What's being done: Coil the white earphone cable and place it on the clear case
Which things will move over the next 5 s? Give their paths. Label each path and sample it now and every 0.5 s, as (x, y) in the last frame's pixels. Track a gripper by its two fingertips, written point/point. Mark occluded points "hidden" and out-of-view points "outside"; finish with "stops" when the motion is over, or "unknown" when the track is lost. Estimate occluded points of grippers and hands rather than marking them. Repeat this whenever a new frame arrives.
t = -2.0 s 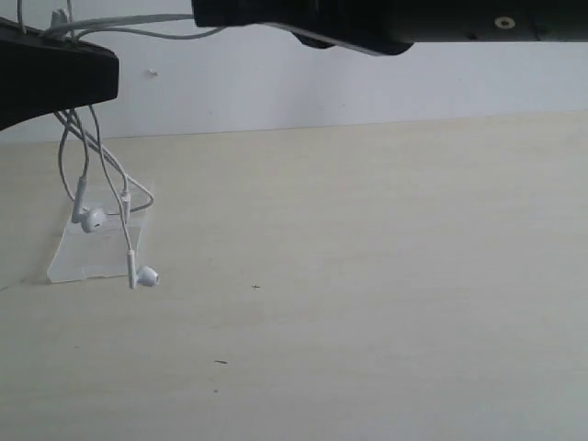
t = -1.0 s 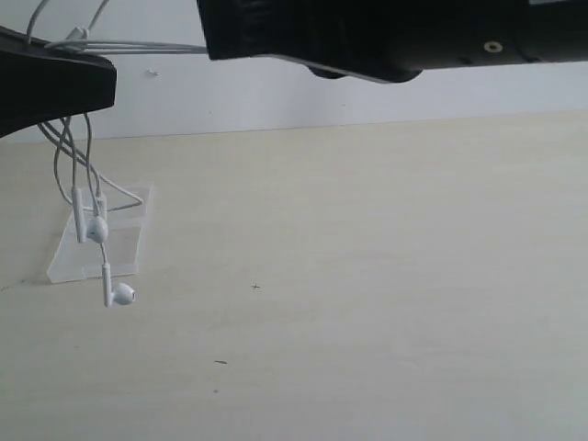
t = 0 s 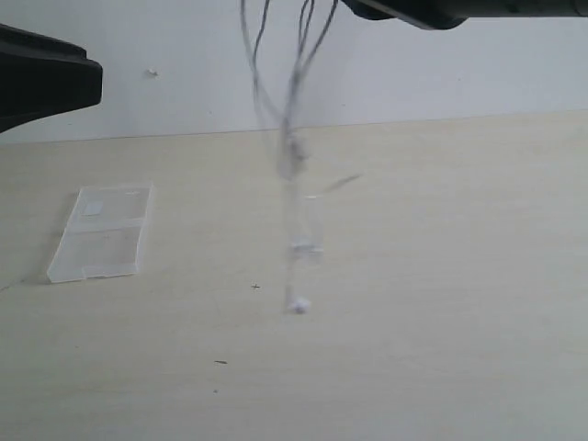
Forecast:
white earphone cable: (289, 115) (280, 118) (270, 122) (266, 125) (270, 128) (277, 126) (161, 134) (197, 130) (206, 118) (193, 88) (188, 85)
robot's left gripper: (90, 62)/(109, 82) (82, 47)/(122, 84) (90, 40)/(132, 78) (95, 40)/(135, 78) (107, 40)/(141, 77) (146, 70)/(177, 102) (179, 61)/(206, 97) (209, 94)/(223, 111) (201, 84)/(207, 89) (160, 38)/(168, 43) (151, 22)/(159, 26)
robot's right gripper: outside outside outside outside outside outside outside outside outside outside (249, 90)/(251, 90)

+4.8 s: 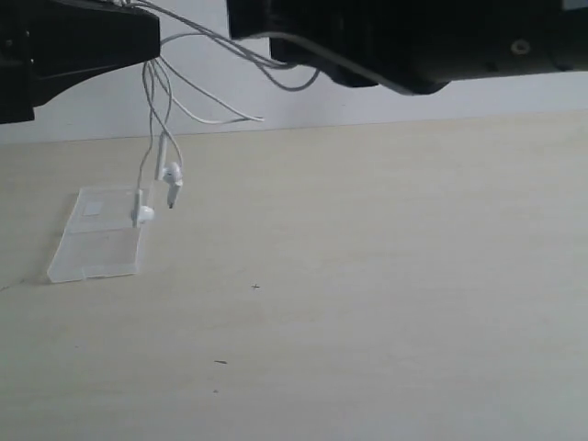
white earphone cable: (193, 83) (180, 89) (178, 97) (182, 104) (187, 113) (225, 126) (258, 118) (299, 138) (170, 193) (168, 145) (202, 133)
robot's left gripper: (153, 25)/(160, 30) (144, 12)/(152, 17) (144, 11)/(152, 16) (145, 6)/(153, 10) (146, 2)/(153, 6) (147, 33)/(155, 39) (134, 122)/(150, 141) (76, 69)/(114, 128) (36, 45)/(83, 140) (37, 46)/(83, 141) (36, 53)/(76, 155)
robot's right gripper: (276, 44)/(278, 44) (227, 87)/(229, 87) (213, 75)/(215, 75) (196, 88)/(198, 87) (194, 91)/(197, 90) (200, 62)/(202, 61) outside outside (80, 21)/(83, 21) outside outside

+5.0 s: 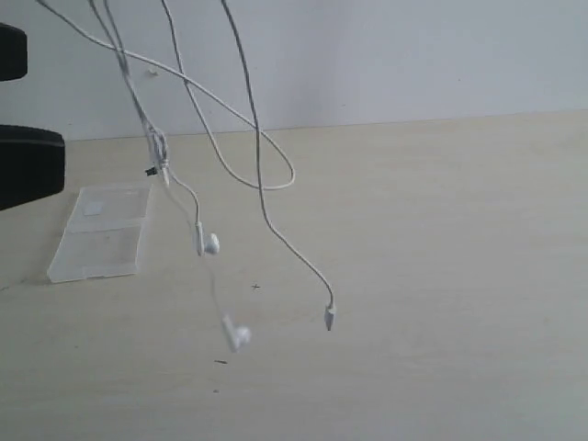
white earphone cable: (202, 133) (174, 138) (148, 149) (124, 179) (96, 170) (96, 165) (87, 172) (73, 184) (106, 175) (92, 175) (80, 167)
robot's left gripper: (36, 53)/(76, 155) (37, 50)/(77, 150) (37, 29)/(76, 127) (31, 18)/(76, 112) (52, 11)/(97, 97) (99, 8)/(142, 75) (125, 40)/(132, 52) (125, 65)/(130, 73) (117, 59)/(145, 107) (123, 69)/(137, 94) (122, 60)/(123, 62)

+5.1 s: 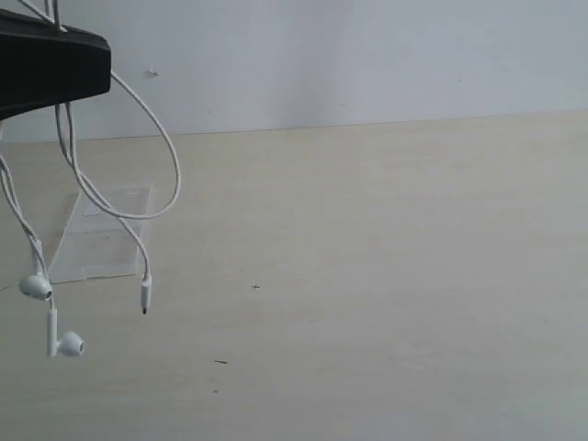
white earphone cable: (78, 165) (67, 142) (60, 127) (60, 125) (52, 128) (51, 143) (51, 145) (51, 144) (76, 144) (121, 154) (130, 168)
robot's left gripper: (113, 61)/(115, 63) (82, 69)/(84, 71) (69, 74)/(71, 77) (63, 67)/(65, 69) (38, 23)/(40, 25) outside outside outside (21, 88)/(23, 90) (80, 118)/(82, 120) (105, 146)/(107, 147)
robot's right gripper: outside outside outside outside (138, 157)/(221, 122) (174, 170)/(253, 131) (236, 229)/(238, 228) (279, 415)/(279, 415) (286, 432)/(287, 432) (285, 422)/(285, 422) (284, 417)/(284, 416)

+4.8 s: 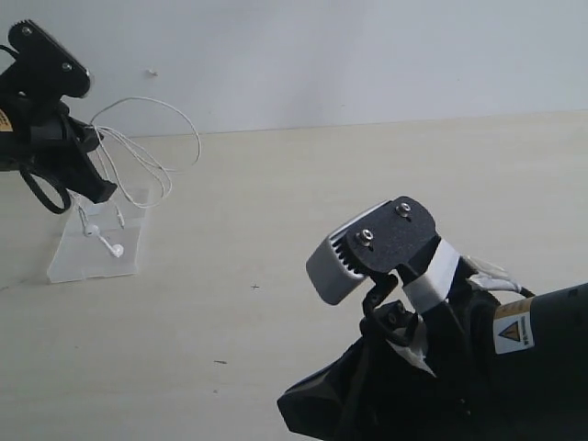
white earphone cable: (130, 164) (134, 176) (135, 186) (128, 190) (125, 197) (122, 203) (118, 212) (114, 222) (107, 224) (103, 227) (105, 235)
robot's left gripper: (98, 138)/(100, 139) (111, 158)/(112, 159) (112, 166)/(113, 167) (96, 182)/(98, 183) (106, 177)/(108, 178) (107, 192)/(108, 193) (91, 208)/(93, 209) (83, 221)/(85, 221) (73, 221)/(75, 222) (72, 224)/(74, 225) (63, 220)/(80, 227)
robot's right gripper: (284, 417)/(284, 416) (284, 416)/(284, 415) (284, 415)/(284, 414) (283, 411)/(284, 410) (283, 411)/(284, 410) (283, 411)/(284, 410) (282, 406)/(283, 405) stops

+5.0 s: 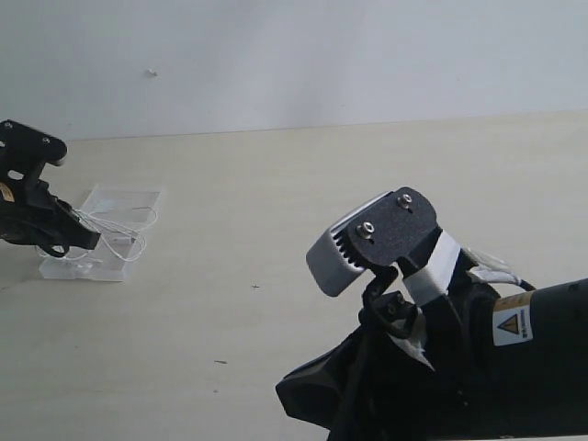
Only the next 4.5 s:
white earphone cable: (105, 235) (110, 237) (113, 232) (114, 227) stops
robot's left gripper: (63, 220)/(80, 227) (55, 215)/(89, 228) (45, 226)/(93, 239) (46, 230)/(94, 243) (47, 192)/(74, 198) (38, 177)/(39, 177) outside outside outside outside
robot's right gripper: (282, 402)/(282, 401) (282, 402)/(282, 401) (282, 398)/(282, 398) (281, 396)/(282, 395) (281, 391)/(281, 390) (279, 361)/(279, 361) (282, 295)/(283, 295) (324, 239)/(325, 239) (324, 271)/(325, 270) (324, 271)/(325, 271)

